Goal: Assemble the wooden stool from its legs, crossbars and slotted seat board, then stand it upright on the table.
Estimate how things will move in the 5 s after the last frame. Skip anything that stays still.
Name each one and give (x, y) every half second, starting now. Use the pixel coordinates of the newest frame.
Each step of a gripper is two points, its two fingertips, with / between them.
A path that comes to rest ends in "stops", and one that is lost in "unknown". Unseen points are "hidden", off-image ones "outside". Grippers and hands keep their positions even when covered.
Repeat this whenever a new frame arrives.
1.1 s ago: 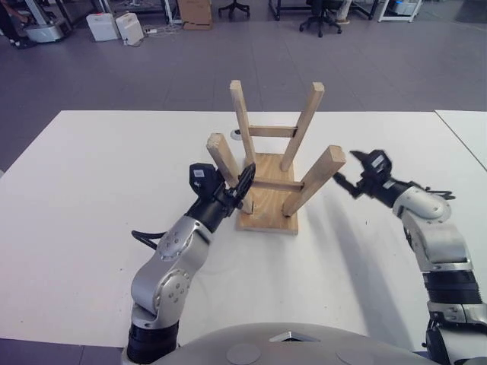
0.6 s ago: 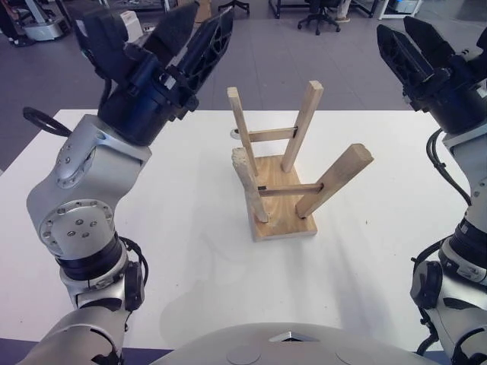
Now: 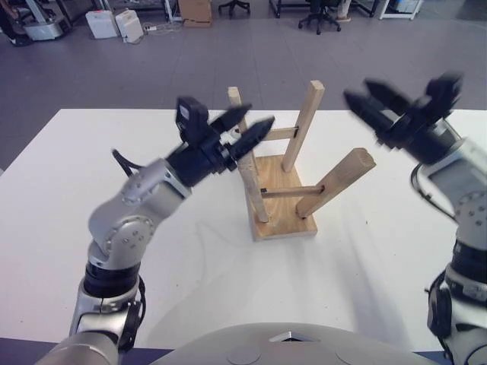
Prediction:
wooden stool: (283, 170) (285, 172) (272, 186) (260, 207) (267, 200) (270, 191) (273, 182) (270, 183) (268, 184) stops
left gripper: (250, 105)/(274, 117) (259, 119)/(279, 129) (180, 155)/(196, 159) (186, 240)/(199, 257) (197, 222)/(211, 239) (193, 205)/(210, 220) (189, 189)/(210, 202) (203, 197)/(216, 211) (216, 204)/(222, 220) (212, 187)/(217, 191) (203, 164)/(209, 152)
right gripper: (364, 80)/(344, 92) (349, 100)/(330, 114) (299, 185)/(288, 201) (345, 197)/(329, 212) (324, 178)/(307, 193) (343, 183)/(323, 198) (362, 188)/(340, 203) (343, 192)/(328, 209) (323, 197)/(315, 215) (325, 185)/(321, 189) (333, 170)/(331, 156)

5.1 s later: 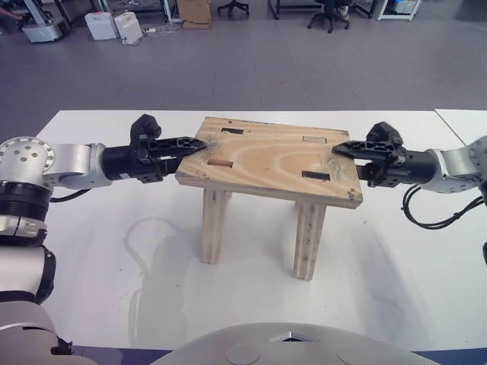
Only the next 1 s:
left gripper: (202, 160)/(207, 144) (151, 151)/(164, 142) (139, 148)/(166, 146)
right gripper: (335, 167)/(333, 149) (395, 149)/(387, 142) (415, 148)/(392, 146)

